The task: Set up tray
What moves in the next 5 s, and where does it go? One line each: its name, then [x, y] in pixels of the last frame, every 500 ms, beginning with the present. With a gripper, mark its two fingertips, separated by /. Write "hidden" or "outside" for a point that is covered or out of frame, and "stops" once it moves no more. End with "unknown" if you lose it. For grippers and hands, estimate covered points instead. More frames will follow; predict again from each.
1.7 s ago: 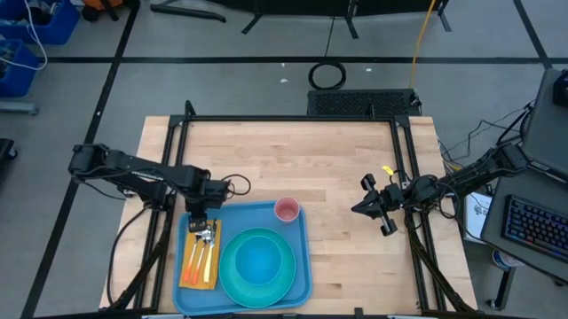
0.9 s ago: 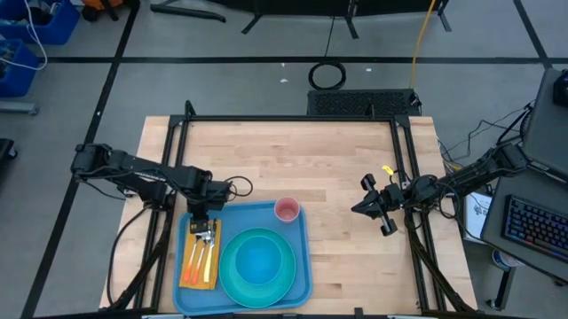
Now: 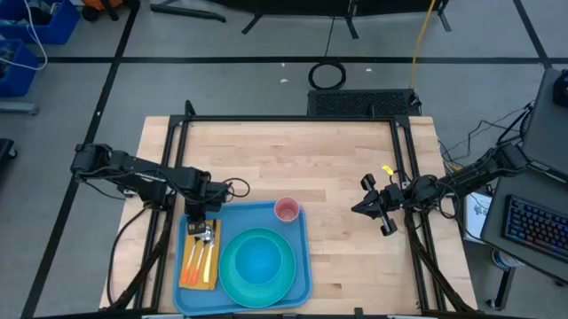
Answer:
robot's left gripper: [195, 224]/[196, 225] [191, 224]/[191, 224] [187, 223]/[188, 224] [186, 222]/[187, 228] [189, 216]/[190, 222] [200, 216]/[200, 223] [206, 220]/[205, 227] [207, 222]/[206, 228] [206, 223]/[205, 230] stops

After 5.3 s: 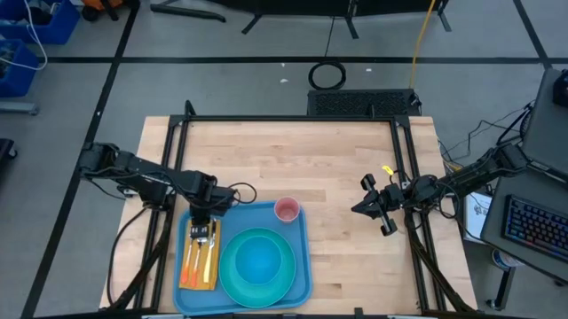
robot's left gripper: [200, 226]/[200, 226] [201, 223]/[201, 224] [199, 220]/[199, 226] [213, 206]/[214, 213] [231, 221]/[231, 226] [234, 232]/[234, 238] [236, 236]/[235, 241] [236, 237]/[236, 243] stops

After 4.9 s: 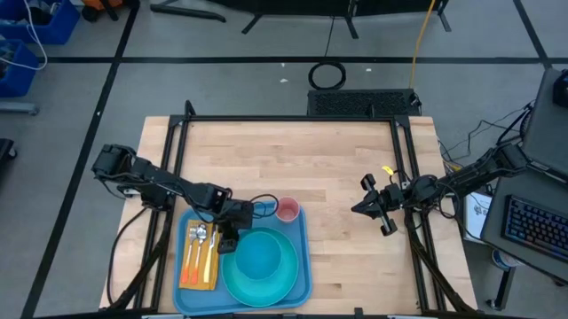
green plate: [260, 267] [255, 261] [249, 257] stops
blue bowl: [258, 255] [253, 250] [250, 247] [250, 246] [249, 246] [249, 246] [249, 246] [249, 246] [249, 246] [246, 252] [242, 260]
robot's left gripper: [238, 241]/[237, 247] [234, 237]/[234, 239] [232, 231]/[232, 233] [235, 229]/[235, 231] [233, 224]/[233, 226] [242, 224]/[242, 225] [249, 245]/[249, 245] [246, 253]/[246, 253] [240, 258]/[240, 258] [235, 263]/[235, 263] [235, 264]/[235, 264]

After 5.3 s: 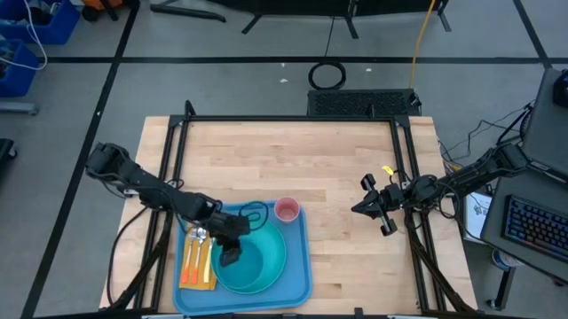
robot's left gripper: [241, 254]/[241, 255] [236, 247]/[236, 247] [230, 226]/[230, 226] [199, 206]/[199, 207] [180, 188]/[179, 188] stops

